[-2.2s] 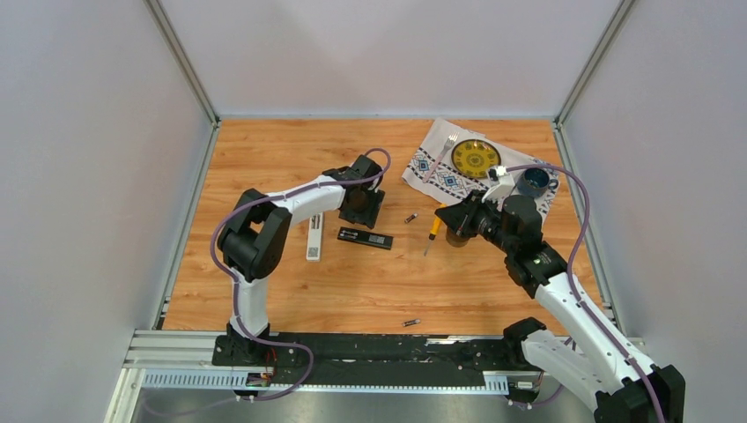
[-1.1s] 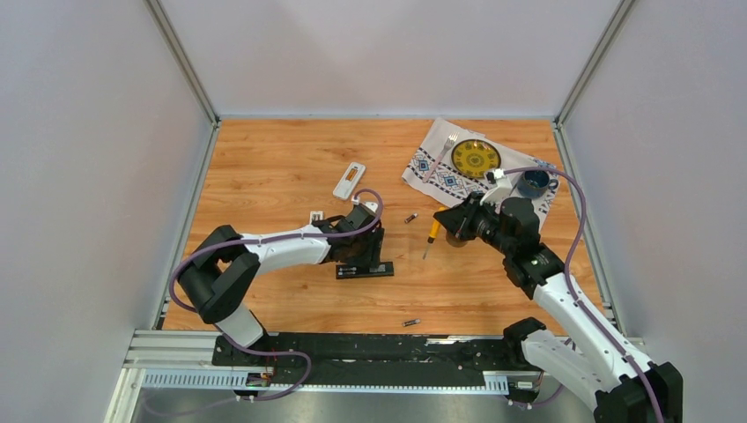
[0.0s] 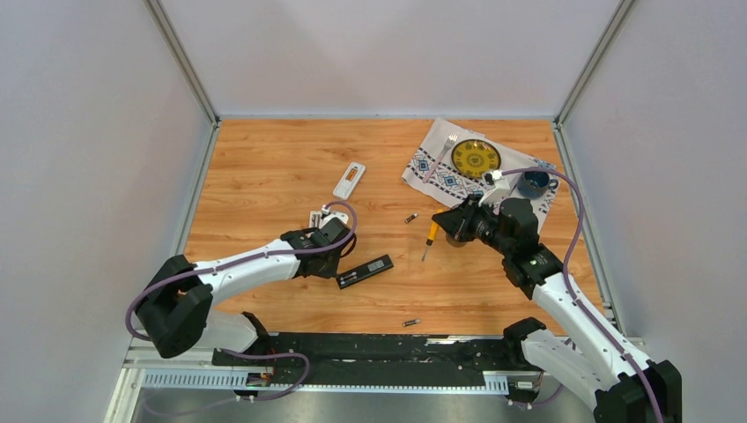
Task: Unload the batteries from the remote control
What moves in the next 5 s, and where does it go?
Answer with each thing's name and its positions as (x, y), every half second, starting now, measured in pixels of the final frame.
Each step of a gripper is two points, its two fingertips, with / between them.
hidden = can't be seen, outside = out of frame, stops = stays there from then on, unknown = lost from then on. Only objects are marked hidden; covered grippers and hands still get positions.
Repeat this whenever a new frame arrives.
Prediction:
black remote control: (364, 271) (364, 271) (366, 272) hidden hidden (370, 273) (371, 273) (374, 274) (383, 281) (386, 286) (387, 289)
yellow-handled screwdriver: (432, 236) (432, 236) (432, 236) (432, 236) (432, 236) (432, 236) (431, 239) (428, 244) (423, 248) stops
robot's left gripper: (326, 269)/(326, 269) (333, 271)/(333, 271) (360, 280)/(360, 280) (395, 283)/(395, 283) (366, 271)/(378, 279) (342, 263)/(355, 276) (350, 271)/(361, 284) (355, 274)/(363, 284) (369, 286)/(378, 296) (365, 290)/(376, 300) (367, 294)/(378, 305)
robot's right gripper: (436, 216)/(437, 216) (435, 216)/(437, 216) (435, 217)/(436, 217) (435, 216)/(437, 216) (435, 216)/(437, 216) (435, 216)/(437, 216) (435, 217)/(437, 216) (434, 223)/(435, 224) (427, 228)/(429, 228) (422, 230)/(424, 230) (421, 232)/(423, 232)

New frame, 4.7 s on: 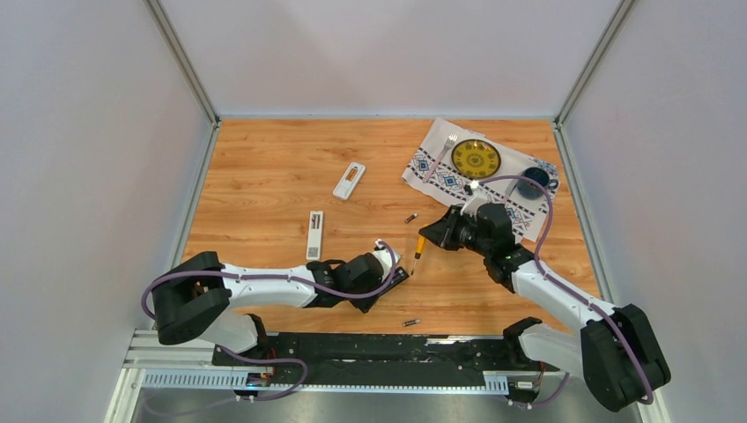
black remote control: (385, 287) (387, 290) (389, 291) (389, 291) (390, 290) (395, 290) (398, 289) (400, 289) stops
small dark battery: (398, 277) (399, 278) (400, 279) (400, 279) (401, 278) (407, 277) (410, 276) (412, 276) stops
small dark battery: (400, 279) (402, 281) (403, 282) (403, 282) (404, 280) (409, 280) (412, 280) (414, 279) stops
robot's left gripper: (366, 291)/(376, 301) (366, 293)/(384, 313) (359, 295)/(377, 316) (362, 292)/(379, 310) (374, 293)/(383, 302) (382, 293)/(391, 301) (383, 292)/(393, 301) (385, 292)/(395, 301) stops
robot's right gripper: (422, 231)/(423, 231) (420, 232)/(422, 232) (419, 233)/(420, 233) (419, 232)/(420, 232) (418, 232)/(420, 232) (418, 229)/(420, 229) (423, 229)/(425, 229) (422, 231)/(424, 231) (420, 232)/(422, 232) (410, 232)/(412, 231) (407, 238)/(408, 238)

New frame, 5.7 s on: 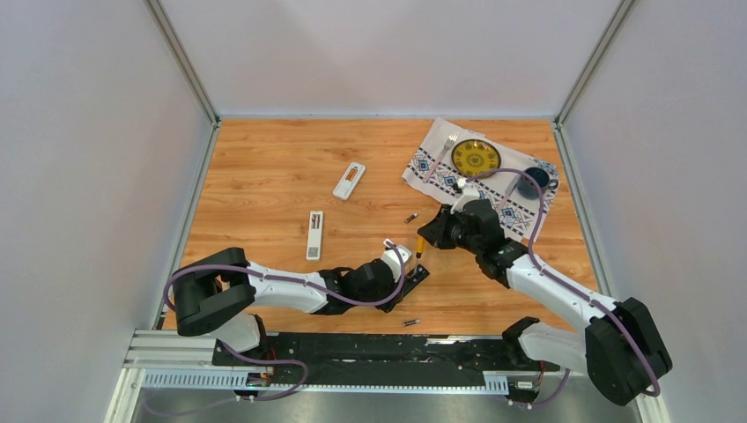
black remote control: (406, 287) (406, 287) (406, 287) (406, 287) (402, 286) (394, 285) hidden hidden hidden hidden (388, 285)
small dark battery: (417, 273) (417, 273) (417, 273) (412, 265) (393, 227) stops
small dark battery: (419, 277) (419, 277) (419, 277) (419, 277) (417, 276) hidden hidden hidden hidden hidden (386, 269)
robot's left gripper: (391, 290)/(400, 298) (391, 290)/(400, 298) (391, 290)/(400, 298) (392, 290)/(401, 298) (386, 289)/(396, 295) (377, 293)/(389, 297) (361, 300)/(382, 308) (379, 305)/(398, 315) (371, 310)/(390, 320) (361, 296)/(375, 299) (364, 290)/(364, 290)

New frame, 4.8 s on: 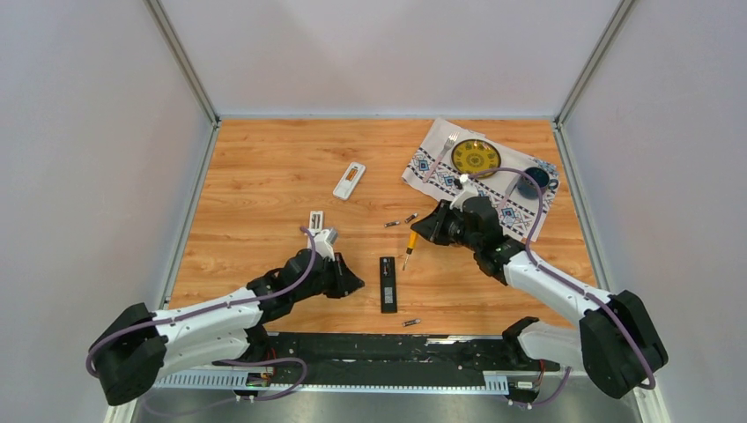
yellow-handled screwdriver: (410, 245) (406, 245) (403, 245) (386, 246) (381, 245) (379, 246) (379, 247) (378, 248) (374, 250) (377, 248) (395, 236)
small dark battery: (389, 268) (381, 271) (374, 275) (373, 275) (373, 275) (374, 275) (376, 274) (378, 273) (375, 285) (372, 293) (371, 294)
robot's left gripper: (363, 282)/(363, 282) (379, 296)/(379, 296) (387, 302)/(387, 302) (356, 287)/(356, 287) (356, 285)/(356, 285) (365, 278)/(365, 278) (370, 280)/(370, 280) (374, 280)/(374, 280) (368, 281)/(368, 281) (354, 278)/(354, 278) (318, 270)/(336, 272)
robot's right gripper: (414, 226)/(415, 227) (410, 225)/(412, 226) (406, 227)/(407, 227) (386, 229)/(388, 229) (379, 227)/(381, 227) (380, 230)/(381, 230) (379, 230)/(381, 230) (378, 232)/(380, 232) (376, 235)/(377, 235) (377, 233)/(379, 234) (399, 214)/(401, 214)

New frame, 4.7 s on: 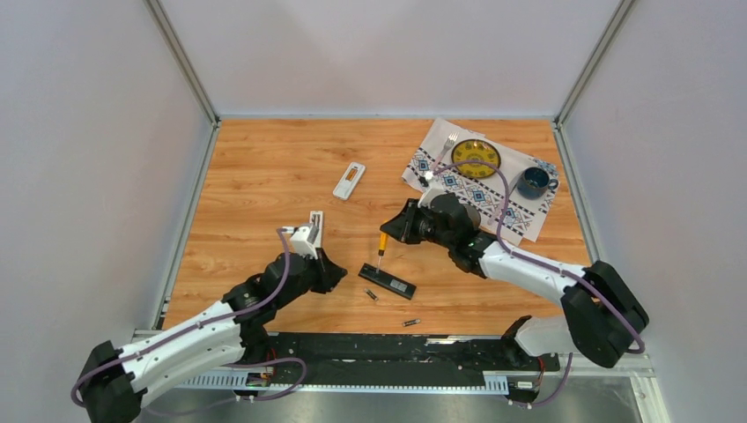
white remote with orange battery compartment: (349, 180) (349, 180) (349, 180) (349, 180) hidden (349, 180) (349, 180) (349, 180) (347, 183) (345, 197) (347, 234)
yellow-handled screwdriver: (382, 245) (401, 234) (410, 231) (412, 229) (415, 227) stops
robot's left gripper: (344, 270)/(345, 270) (309, 272)/(331, 274) (308, 271)/(333, 274) (330, 246)/(356, 251) (349, 212)/(374, 219) (339, 187)/(361, 189) (339, 179)/(362, 182) (337, 185)/(359, 187) (337, 191)/(350, 193) (334, 205)/(348, 209) (335, 243)/(349, 248)
robot's right gripper: (384, 227)/(385, 227) (408, 211)/(410, 210) (412, 212)/(414, 212) (414, 210)/(416, 209) (417, 208)/(419, 207) stops

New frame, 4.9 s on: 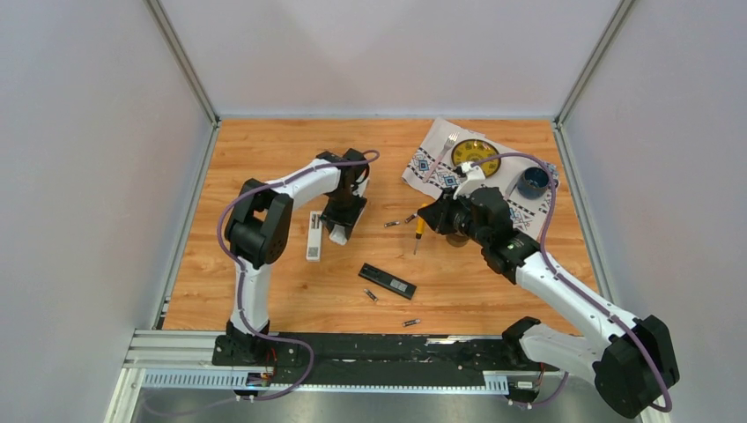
black remote control: (388, 282) (388, 282) (388, 282) (388, 282) (391, 282) (401, 285) (414, 287) (420, 289) stops
white remote with orange battery compartment: (345, 226) (347, 255) (347, 270) (351, 271) (356, 272) (366, 274) (377, 276) (375, 280) hidden (369, 278) (369, 278)
yellow-handled screwdriver: (419, 230) (419, 231) (419, 233) (419, 233) (419, 233) (419, 233) (420, 231) (420, 230) (419, 233) (414, 234) (402, 237)
small dark battery: (371, 294) (371, 294) (371, 294) (371, 294) (371, 294) (375, 297) (382, 301) (390, 303) stops
robot's left gripper: (335, 234)/(348, 239) (335, 270)/(350, 275) (337, 276)/(355, 283) (337, 277)/(354, 283) (341, 278)/(357, 285) (353, 280)/(369, 289) (363, 281)/(378, 289) (369, 284)/(384, 292) (344, 290)/(362, 301) (339, 291)/(358, 302) (340, 286)/(359, 296)
robot's right gripper: (421, 211)/(423, 211) (421, 212)/(423, 212) (421, 214)/(423, 213) (420, 213)/(422, 213) (420, 214)/(422, 213) (421, 213)/(423, 213) (422, 212)/(424, 212) (423, 211)/(424, 211) (421, 213)/(423, 213) (416, 215)/(418, 214) (402, 220)/(404, 220)

